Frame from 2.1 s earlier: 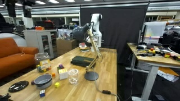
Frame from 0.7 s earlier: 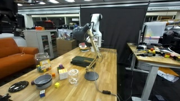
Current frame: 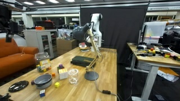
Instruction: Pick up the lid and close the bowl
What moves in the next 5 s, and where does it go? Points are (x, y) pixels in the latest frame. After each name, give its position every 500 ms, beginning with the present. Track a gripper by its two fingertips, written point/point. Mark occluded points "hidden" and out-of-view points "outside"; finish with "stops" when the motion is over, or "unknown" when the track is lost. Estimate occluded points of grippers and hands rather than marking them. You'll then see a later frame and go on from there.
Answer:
gripper: (8, 42)/outside outside outside outside outside (5, 64)/outside (10, 68)/outside (10, 69)/outside (11, 73)/outside (13, 74)/outside (15, 75)/(3, 73)

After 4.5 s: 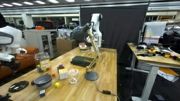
gripper: (13, 75)/outside (15, 76)/(3, 74) (23, 80)/(13, 78) (20, 83)/(11, 81) (18, 86)/(9, 83) (18, 85)/(11, 83) (22, 82)/(16, 79) (21, 81)/(17, 80) (22, 83)/(17, 81) (21, 84)/(17, 82) (20, 83)/(18, 82)

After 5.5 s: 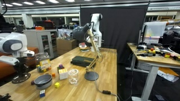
black round lid: (21, 78) (34, 72) (42, 70) (44, 73) (43, 77) (44, 78) stops
gripper: (23, 76)/(20, 75) (35, 69)/(33, 68) (45, 68)/(44, 67) (44, 71)/(43, 70) (44, 75)/(42, 73) (45, 75)/(44, 74) (44, 76)/(43, 74) (42, 76)/(42, 74) (42, 76)/(42, 74) (43, 76)/(42, 74) (44, 77)/(43, 74)

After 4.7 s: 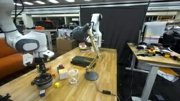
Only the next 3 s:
gripper: (43, 76)/(43, 74) (45, 76)/(44, 74) (45, 76)/(43, 72) (46, 77)/(43, 71) (46, 77)/(43, 71) (45, 73)/(42, 68) (44, 73)/(41, 67)

